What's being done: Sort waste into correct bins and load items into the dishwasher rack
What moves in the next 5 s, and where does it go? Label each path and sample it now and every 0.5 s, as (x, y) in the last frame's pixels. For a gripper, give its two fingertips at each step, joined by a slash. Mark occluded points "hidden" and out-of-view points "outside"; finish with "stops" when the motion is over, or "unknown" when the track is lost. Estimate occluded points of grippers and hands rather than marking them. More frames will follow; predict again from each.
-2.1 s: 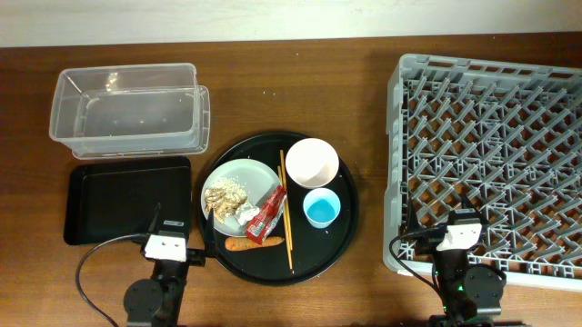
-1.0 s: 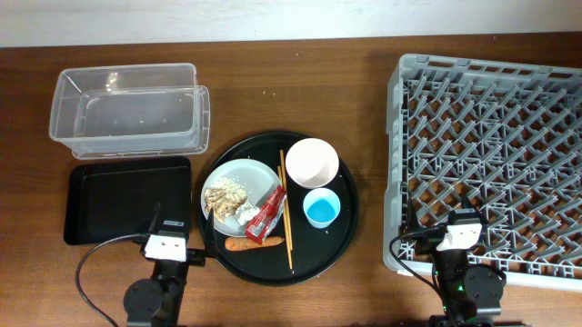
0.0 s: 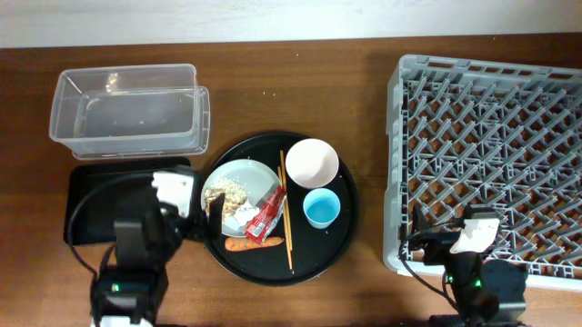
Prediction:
crumpled white napkin: (246, 213) (246, 213) hidden hidden hidden hidden (185, 121) (185, 121) (185, 121) hidden (185, 121)
red wrapper: (266, 214) (266, 214) (266, 214) (266, 214) (265, 215) (265, 215) (265, 215) (204, 125) (174, 86) (183, 109) (183, 109)
blue cup: (321, 208) (321, 208) (321, 208) (321, 208) (321, 208) (321, 208) (321, 208) (321, 208) (321, 208) (320, 209) (328, 195)
robot's left gripper: (176, 189)/(222, 198) (192, 179)/(235, 188) (233, 218)/(255, 226) (241, 212)/(251, 215) (233, 158)/(233, 158) (155, 98)/(180, 98) (253, 203)/(275, 210) (259, 192)/(259, 192) (143, 89)/(167, 88) (294, 186)/(315, 197) (310, 159)/(310, 159)
robot's right gripper: (416, 205)/(465, 204) (402, 206)/(448, 205) (402, 206)/(448, 206) (402, 208)/(448, 208) (402, 208)/(448, 208) (402, 208)/(448, 208) (402, 208)/(448, 208) (402, 208)/(448, 208) (402, 208)/(448, 208) (402, 208)/(448, 208) (407, 180)/(454, 186)

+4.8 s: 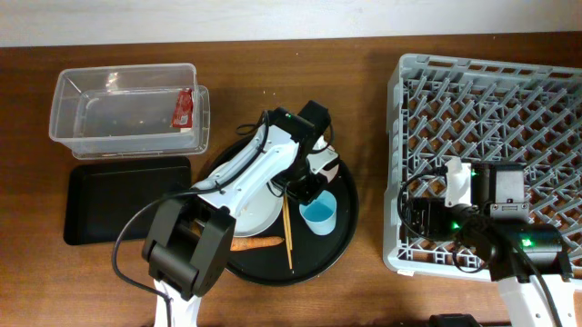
blue cup: (319, 212) (342, 170) (366, 151) (466, 181) (546, 217) (545, 227) (547, 226) (547, 226) hidden hidden (547, 226)
pale pink bowl: (312, 163) (312, 163) (312, 163) (312, 163) (312, 163) (312, 163) (312, 163) (327, 146) (519, 92) (528, 100) (502, 116)
robot's left gripper: (308, 203)/(308, 203) (335, 136)/(335, 136) (344, 150)/(347, 146) (168, 150)/(193, 145) (181, 148)/(207, 144) (176, 151)/(210, 147) stops
robot's right gripper: (404, 209)/(450, 209) (354, 164)/(374, 140) (356, 162)/(365, 144) (460, 165)/(485, 172) (554, 206)/(576, 233) (410, 126)/(441, 132) (332, 157)/(339, 157) (339, 166)/(339, 166) outside (556, 155)/(556, 155) (521, 112)/(545, 124)

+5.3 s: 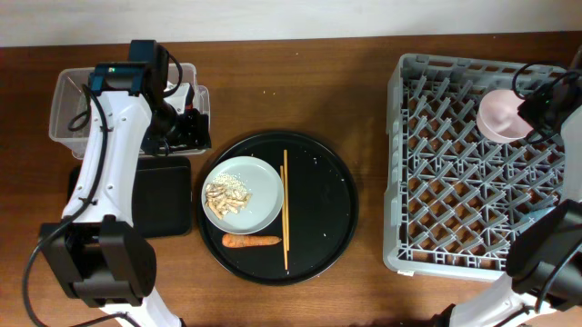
pale pink bowl: (504, 116) hidden hidden (541, 122) (508, 118) (503, 122) stops
wooden chopstick: (286, 200) (286, 200) (286, 200) (286, 200) (286, 200) (286, 200) (288, 200) (295, 200) (320, 192) (407, 157) (408, 189)
robot's right gripper: (531, 112)/(545, 124) (570, 127)/(570, 127) outside (532, 130)/(548, 131) (467, 126)/(507, 129) (302, 176)/(330, 169) (285, 217)/(312, 210) (297, 214)/(308, 212) (309, 218)/(310, 218) (407, 174)/(408, 174) (406, 184)/(420, 185)

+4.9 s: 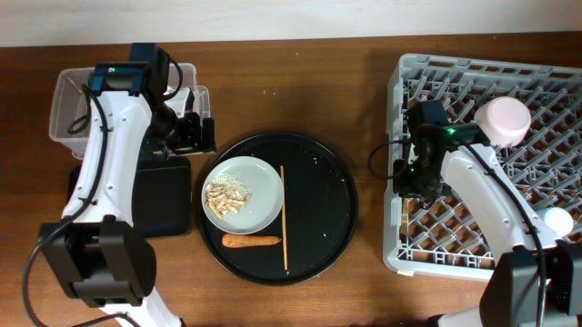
wooden chopstick: (284, 218) (284, 218) (284, 218) (299, 215) (368, 192) (414, 180) (410, 189) stops
light grey plate: (243, 194) (243, 194) (243, 194) (243, 194) (243, 193) (243, 193) (243, 193) (243, 193) (237, 192) (221, 186) (187, 179)
rice and peanut shell scraps: (226, 195) (226, 195) (226, 195) (226, 194) (226, 193) (226, 193) (226, 193) (226, 193) (221, 190) (204, 183) (170, 182)
robot's left gripper: (171, 158)/(215, 151) (171, 158)/(215, 151) (171, 158)/(215, 151) (171, 158)/(215, 151) (171, 158)/(215, 151) (172, 157)/(216, 151) (209, 155)/(254, 155) (263, 188)/(301, 197) (277, 203)/(280, 203) (266, 198)/(266, 198) (216, 172)/(216, 172)
robot's right gripper: (404, 191)/(415, 192) (325, 183)/(342, 180) (280, 221)/(297, 216) (292, 220)/(293, 220) (394, 172)/(394, 172) (405, 184)/(413, 185) (404, 178)/(440, 178) (404, 178)/(441, 178) (405, 181)/(440, 181) stops

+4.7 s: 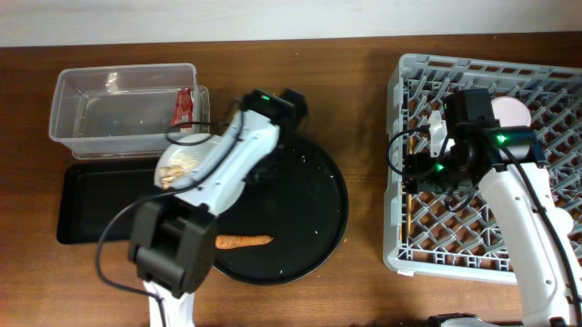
light grey plate: (200, 177) (176, 181) (153, 170) (155, 156) (209, 164) (279, 185) (279, 190) (293, 176) (351, 124) (375, 129) (398, 135)
rice and peanut shell scraps: (180, 173) (160, 191) (148, 193) stops
robot's left gripper: (245, 182)/(245, 182) (202, 167)/(202, 167) (148, 148)/(148, 148) (132, 141)/(132, 141) (258, 151)/(258, 151) (305, 192)/(317, 196) (161, 157)/(195, 147) (128, 166)/(165, 148) (128, 165)/(165, 148) (128, 165)/(165, 148) (134, 167)/(177, 144)
robot's right gripper: (405, 181)/(440, 181) (408, 182)/(442, 182) (408, 182)/(442, 182) (408, 183)/(442, 183) (408, 183)/(442, 183) (408, 184)/(443, 184) (346, 170)/(378, 165) (313, 199)/(318, 198) (464, 93)/(464, 93) (494, 118)/(494, 118) (414, 122)/(444, 120)

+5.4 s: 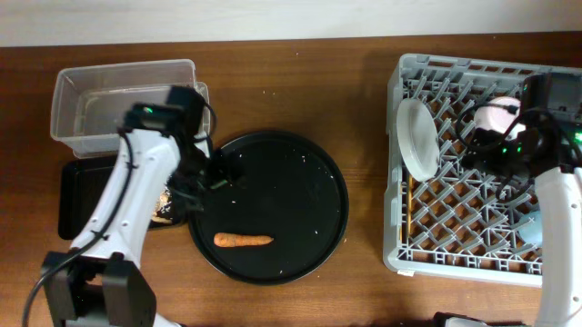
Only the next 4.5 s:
orange carrot: (242, 240) (242, 240) (243, 239) (242, 241) (159, 217) (110, 206) (117, 214) stops
robot's left gripper: (203, 208)/(245, 186) (239, 252)/(272, 222) (224, 251)/(247, 229) (229, 243)/(236, 236) (138, 210)/(143, 201) (94, 217)/(97, 208) (118, 161)/(153, 139) (139, 214)/(188, 203) (130, 226)/(183, 217) (130, 226)/(183, 217)
robot's right gripper: (469, 158)/(514, 175) (460, 162)/(504, 179) (460, 163)/(504, 180) (460, 162)/(504, 180) (460, 163)/(504, 180) (460, 163)/(504, 180) (405, 142)/(449, 144) (391, 178)/(436, 176) (405, 200)/(453, 196) (412, 206)/(463, 198)

